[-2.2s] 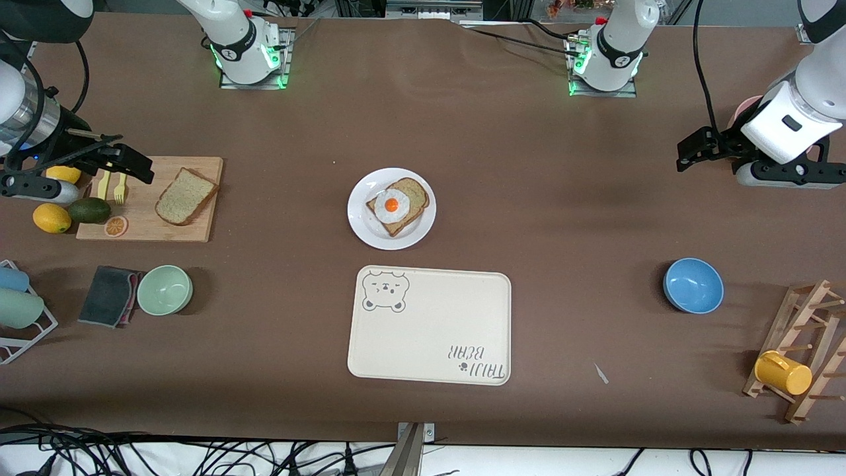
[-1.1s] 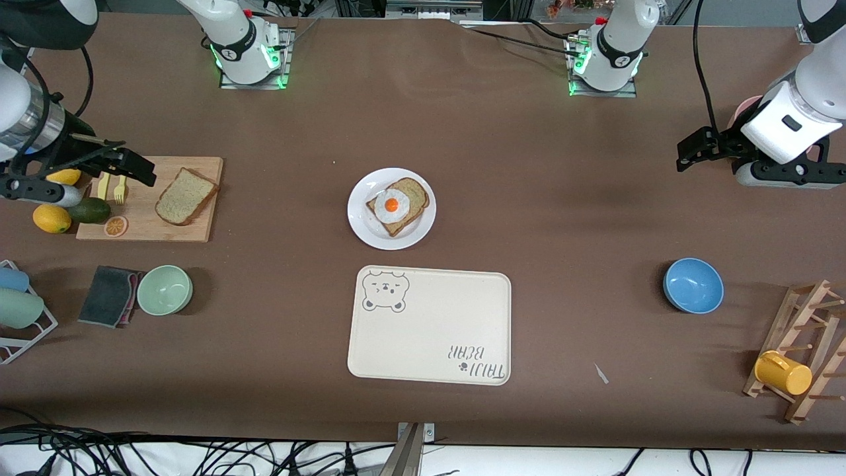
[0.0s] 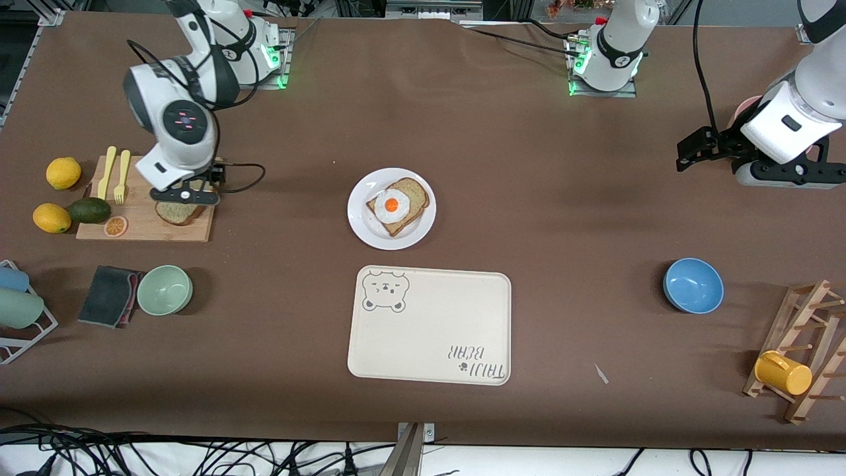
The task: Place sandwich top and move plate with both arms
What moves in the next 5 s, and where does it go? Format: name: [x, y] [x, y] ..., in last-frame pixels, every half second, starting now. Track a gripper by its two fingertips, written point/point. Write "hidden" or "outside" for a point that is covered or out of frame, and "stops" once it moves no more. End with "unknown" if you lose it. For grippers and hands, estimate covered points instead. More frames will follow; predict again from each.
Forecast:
plain bread slice: [186, 197] [186, 197] [185, 197] [185, 197] [180, 199] [202, 195] [249, 186] [298, 183] [349, 185] [392, 187] [387, 194]
robot's right gripper: [166, 178]/[207, 182] [182, 177]/[220, 182] [190, 181]/[223, 186] [196, 182]/[217, 186] [197, 186]/[205, 187] [201, 188]/[204, 189] [252, 170]/[255, 171] [326, 151]/[329, 151] [376, 178]/[379, 178] [408, 169]/[411, 169] [398, 181]/[410, 183]

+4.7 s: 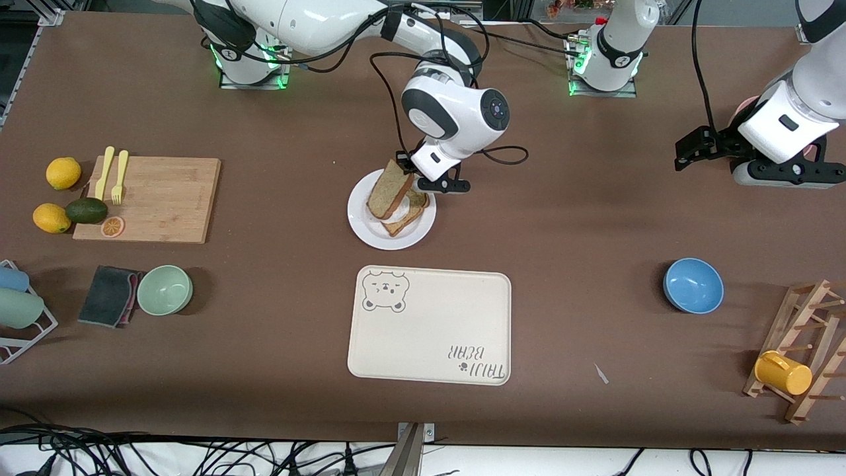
robot's left gripper: [677, 165]/[728, 168] [677, 165]/[728, 168] [677, 165]/[728, 168] [647, 164]/[695, 171] [575, 164]/[613, 174] [514, 204]/[540, 214] [450, 216]/[474, 225] [433, 225]/[453, 235] [423, 219]/[440, 230] [424, 221]/[436, 229] [422, 222]/[430, 229]
robot's right gripper: [404, 172]/[407, 172] [396, 180]/[416, 182] [361, 179]/[403, 184] [238, 175]/[283, 181] [84, 153]/[130, 162] [68, 156]/[116, 165] [74, 163]/[124, 171] [75, 162]/[125, 171] [71, 163]/[121, 172] stops

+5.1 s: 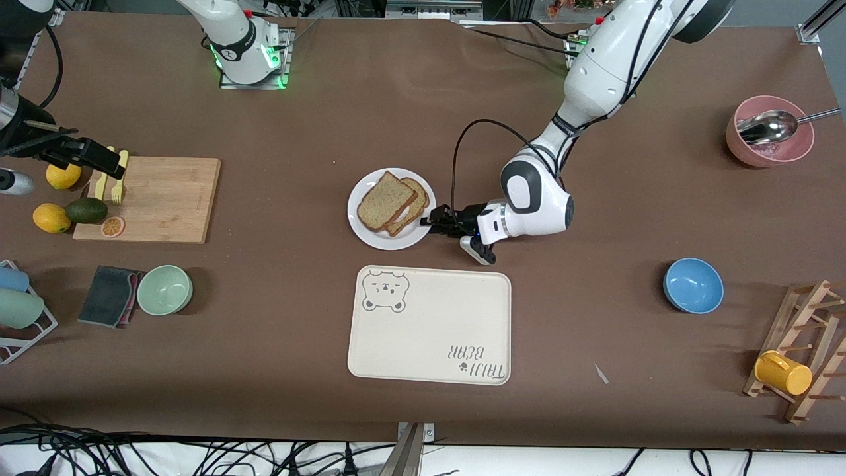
plain bread slice: [386, 201] [384, 205] [382, 208] [390, 226] [409, 262] [425, 302] [431, 325] [431, 334] stops
white round plate: [391, 209] [390, 212] [388, 214] [396, 231] [416, 267] [432, 305] [438, 327] stops
bread slice with fried egg: [398, 206] [397, 209] [396, 211] [404, 228] [424, 262] [439, 299] [444, 320] stops
robot's left gripper: [421, 222]/[429, 229] [422, 224]/[423, 224] [422, 225]/[423, 225] [425, 232]/[426, 232] [451, 268]/[451, 268] [475, 313]/[476, 313] [480, 336]/[481, 336] [476, 335]/[476, 336] [468, 332]/[474, 334] [471, 329]/[490, 335] [479, 325]/[504, 334]

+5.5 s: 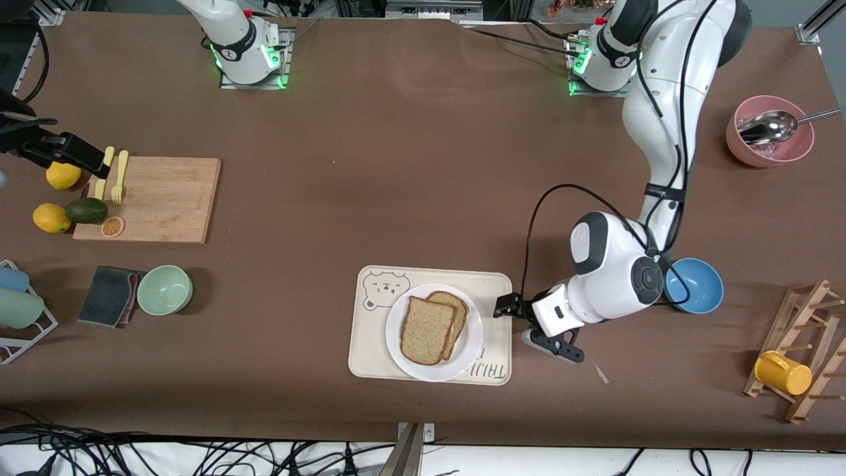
robot's left gripper: [496, 313]/[527, 328] [535, 300]/[571, 317] [585, 251]/[630, 266] [623, 205]/[673, 217] [694, 177]/[748, 182] [680, 168]/[733, 174] [685, 168]/[739, 173] [684, 166]/[738, 171] stops

